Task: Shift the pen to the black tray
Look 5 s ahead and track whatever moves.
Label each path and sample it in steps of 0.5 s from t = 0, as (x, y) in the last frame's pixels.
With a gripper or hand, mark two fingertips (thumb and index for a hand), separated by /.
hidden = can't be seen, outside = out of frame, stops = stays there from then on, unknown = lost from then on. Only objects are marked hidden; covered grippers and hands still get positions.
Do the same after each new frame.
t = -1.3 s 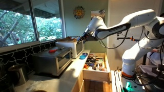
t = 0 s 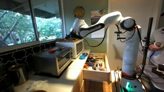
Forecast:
grey and black marker pen: (62, 48) (62, 48) (62, 48) (62, 48) (62, 48) (62, 48) (62, 48) (62, 48) (62, 48) (61, 46) (57, 37)
human hand: (156, 46)/(157, 49) (156, 48)/(157, 52) (156, 51)/(157, 54) (155, 50)/(156, 54) (155, 52)/(156, 55) (155, 52)/(156, 56) (154, 52)/(155, 56) (153, 53)/(154, 57) (154, 49)/(155, 53) (157, 42)/(159, 45) (162, 37)/(163, 40)
gripper: (71, 42)/(65, 41) (71, 42)/(65, 42) (68, 44)/(61, 44) (66, 45)/(59, 45) (67, 48)/(61, 49) (64, 48)/(59, 48) (65, 47)/(59, 48) (66, 48)/(61, 49) (64, 48)/(62, 48) (63, 46)/(62, 46) (57, 36)/(56, 36)

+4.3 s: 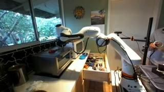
grey and black marker pen: (62, 48) (59, 40) (54, 35) (50, 38) (46, 41) (42, 45) (39, 49) (39, 55) (39, 58) (40, 67) (35, 86)
human hand: (155, 44)/(157, 48) (161, 38)/(163, 41) (163, 37)/(163, 40) outside outside outside outside outside outside outside outside
gripper: (64, 48)/(63, 48) (59, 39)/(58, 39) (53, 33)/(52, 33) (49, 38)/(47, 38) (49, 38)/(48, 38) (46, 40)/(45, 39) (41, 56)/(39, 56) (41, 57)/(39, 56) (41, 57)/(39, 56) (39, 67)/(37, 68) (33, 85)/(30, 86)

